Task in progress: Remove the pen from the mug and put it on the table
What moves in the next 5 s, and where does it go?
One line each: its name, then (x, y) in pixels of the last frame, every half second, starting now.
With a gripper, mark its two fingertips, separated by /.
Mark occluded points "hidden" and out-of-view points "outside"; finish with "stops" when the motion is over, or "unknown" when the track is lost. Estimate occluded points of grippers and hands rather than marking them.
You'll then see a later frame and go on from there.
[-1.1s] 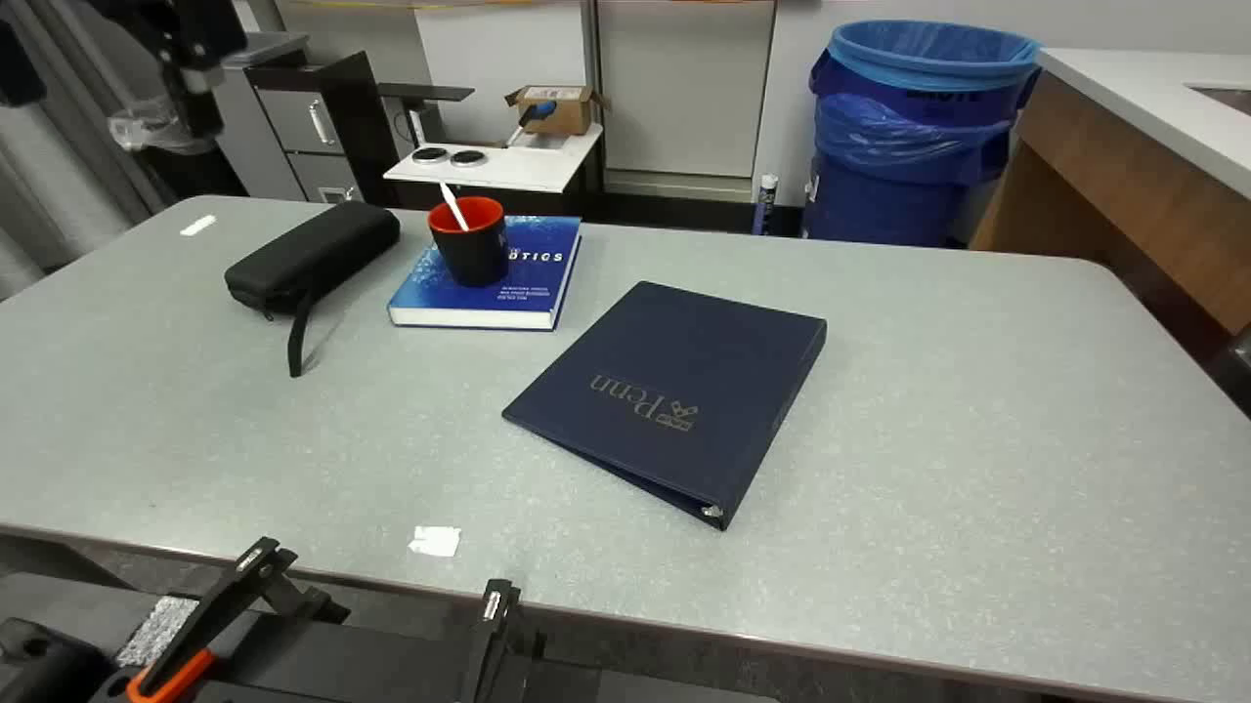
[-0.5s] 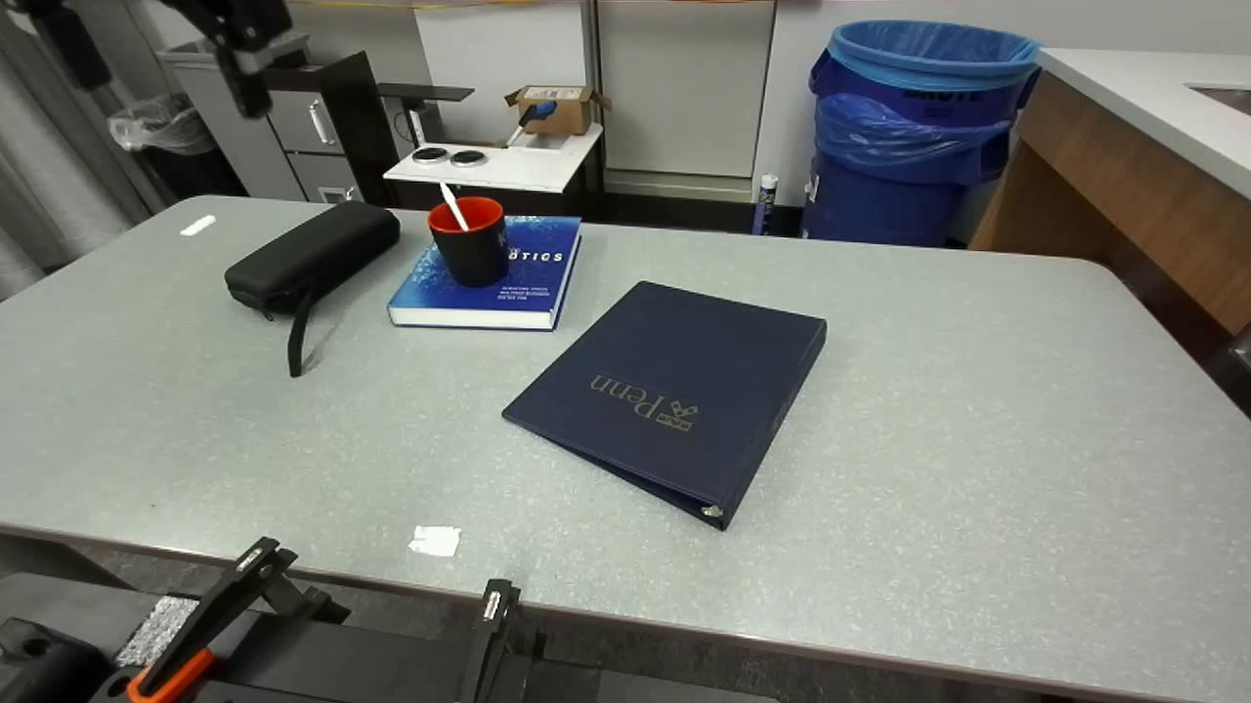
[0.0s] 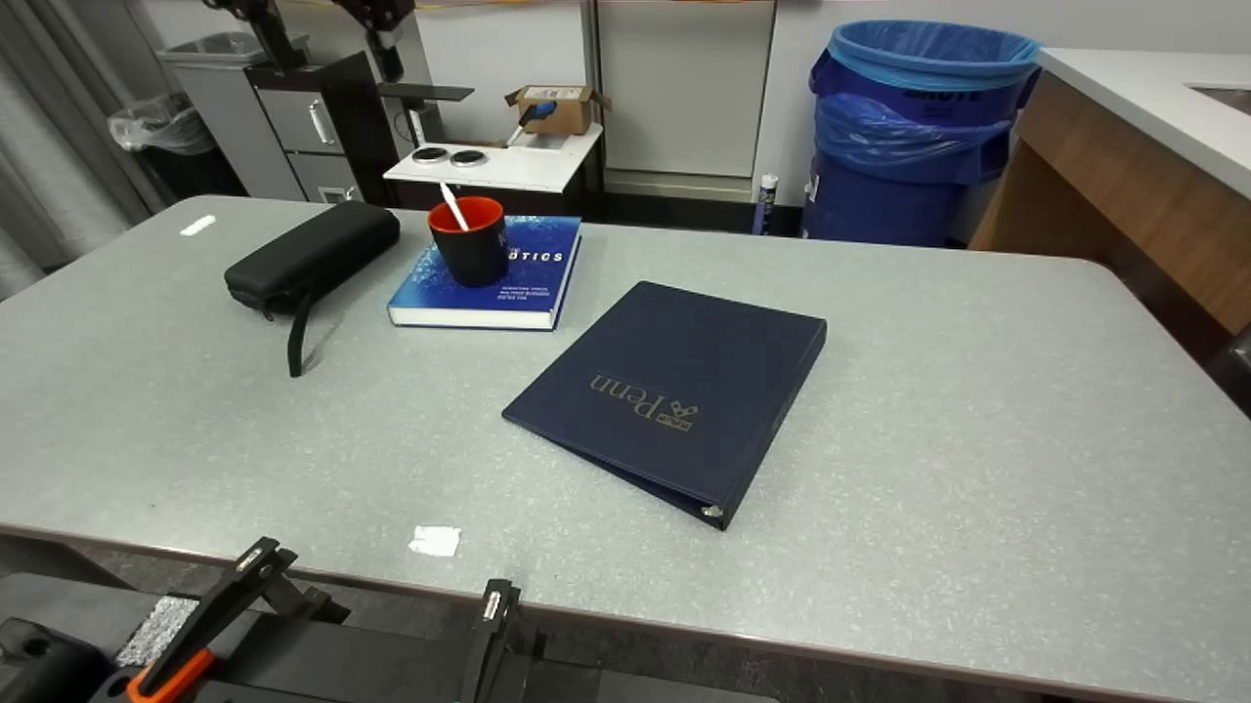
white pen: (465, 228) (465, 228) (465, 228) (465, 228) (465, 228) (465, 228) (465, 228) (463, 228) (457, 201) (449, 149) (401, 212)
gripper: (392, 75)/(293, 68) (386, 94)/(298, 82) (409, 122)/(324, 118) (478, 176)/(407, 176) (485, 178)/(417, 178) (485, 172)/(418, 172) (477, 179)/(416, 181) (461, 186)/(437, 187) (453, 179)/(452, 179) (454, 99)/(453, 99) (377, 144)/(376, 145)

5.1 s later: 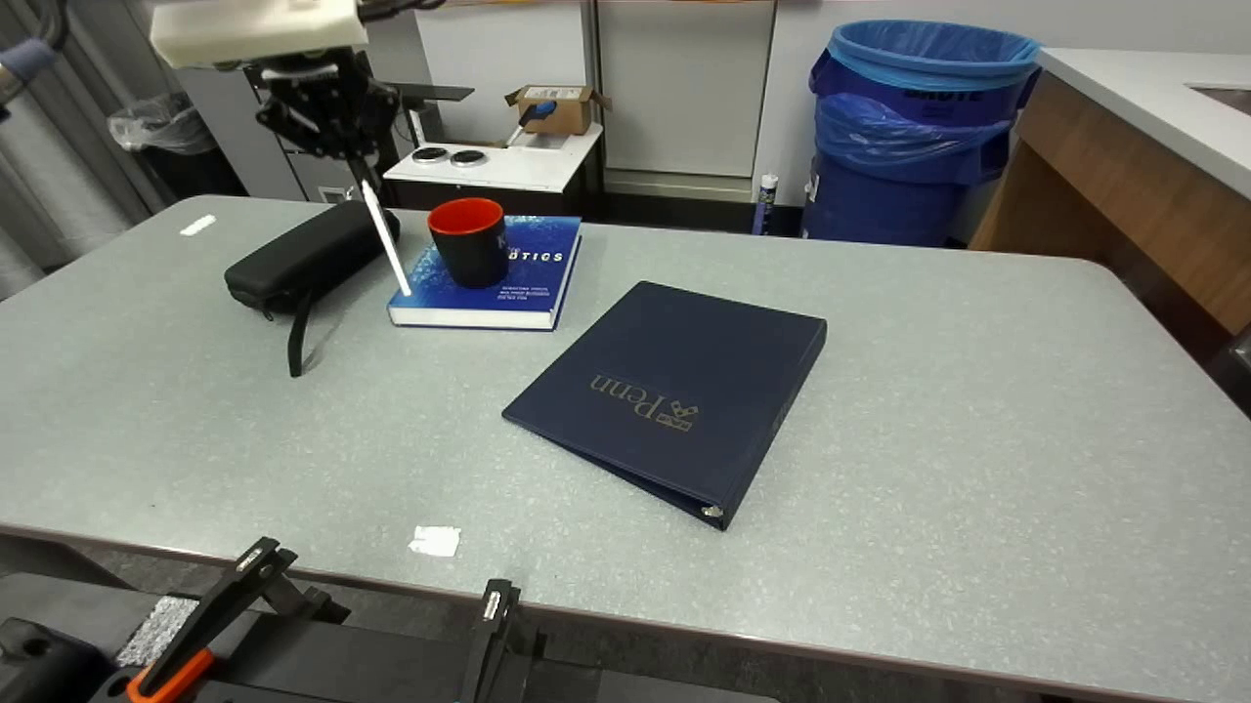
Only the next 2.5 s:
white pen: (385, 236) (391, 281) (394, 328) (380, 380) (381, 410) (381, 410)
gripper: (372, 185)/(371, 185) (383, 271)/(382, 271) (380, 280)/(379, 280) (363, 342)/(362, 342) (385, 352)/(353, 360) (409, 318)/(334, 336)

